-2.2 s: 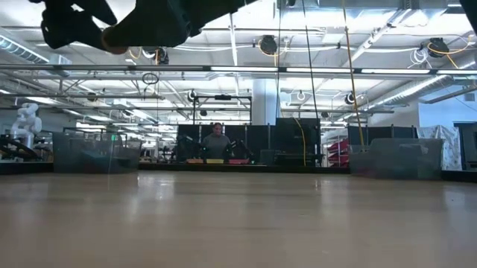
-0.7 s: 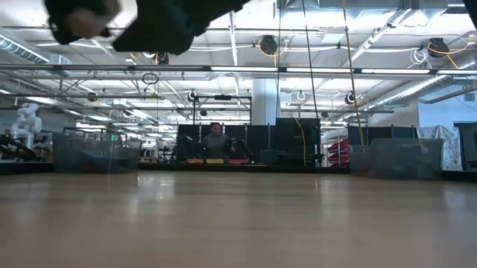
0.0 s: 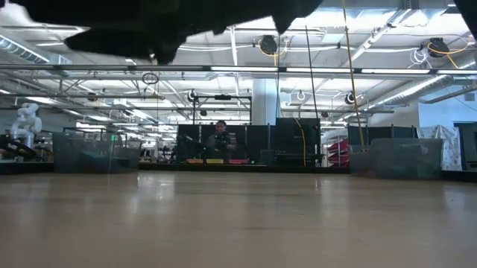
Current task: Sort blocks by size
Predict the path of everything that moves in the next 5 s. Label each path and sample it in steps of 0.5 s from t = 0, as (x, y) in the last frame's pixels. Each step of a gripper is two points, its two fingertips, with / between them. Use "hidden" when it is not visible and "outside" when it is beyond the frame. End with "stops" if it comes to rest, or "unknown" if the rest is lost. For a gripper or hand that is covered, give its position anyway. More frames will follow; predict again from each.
red cylinder block: hidden hidden hidden (13, 181) (43, 159) (73, 136) (98, 94) (105, 67) (97, 51) (83, 35) (73, 29)
robot's left gripper: outside outside outside outside outside outside (16, 66)/outside (72, 71)/(59, 48) (96, 71)/(85, 47) (103, 53)/(82, 20) (93, 45)/(80, 25)
robot's right gripper: (40, 11)/(75, 39) outside/(27, 72) outside outside outside (51, 145)/(66, 140) (103, 98)/(113, 91) (115, 75)/(123, 67) (113, 65)/(120, 55) (102, 46)/(111, 36) (96, 37)/(104, 27)

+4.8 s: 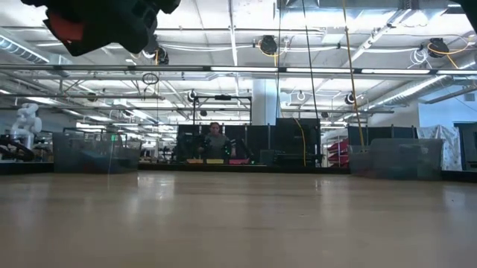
red cylinder block: (74, 28) (73, 31) (38, 51) (6, 69) hidden hidden hidden hidden hidden hidden hidden
robot's left gripper: (94, 47)/(79, 23) (95, 47)/(82, 28) (58, 67)/(43, 50) outside outside outside outside outside outside outside outside
robot's right gripper: (97, 38)/(105, 28) (100, 44)/(109, 32) (119, 24)/(132, 21) (142, 36)/(150, 34) (180, 73)/(179, 72) (189, 120)/(188, 114) (218, 61)/(220, 70) (224, 53)/(227, 66) (222, 56)/(227, 65) (231, 57)/(237, 59) (228, 47)/(228, 47)

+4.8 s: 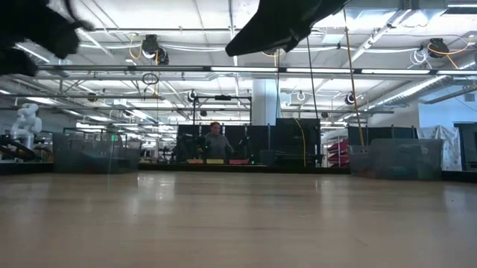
robot's left gripper: outside outside (64, 55)/(49, 43) (188, 10)/outside outside outside outside outside (156, 15)/(156, 15) (157, 39)/(157, 39) (145, 43)/(145, 43)
robot's right gripper: (227, 52)/(227, 52) (239, 34)/(239, 34) outside (287, 80)/(287, 80) (314, 6)/(314, 6) outside outside outside outside (354, 18)/(354, 18) (365, 28)/(365, 28)

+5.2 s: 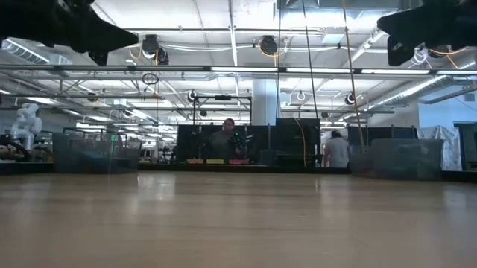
robot's left gripper: (139, 39)/(139, 39) (129, 43)/(129, 43) (124, 46)/(124, 46) (120, 69)/(120, 69) (119, 67)/(119, 67) (117, 68)/(117, 68) (117, 87)/(117, 87) (118, 88)/(118, 88) (123, 72)/(123, 72) (120, 86)/(120, 86) (121, 85)/(121, 85)
robot's right gripper: (376, 21)/(376, 21) (389, 25)/(389, 25) (385, 39)/(385, 39) (383, 57)/(383, 57) (383, 50)/(383, 50) (384, 61)/(384, 61) stops

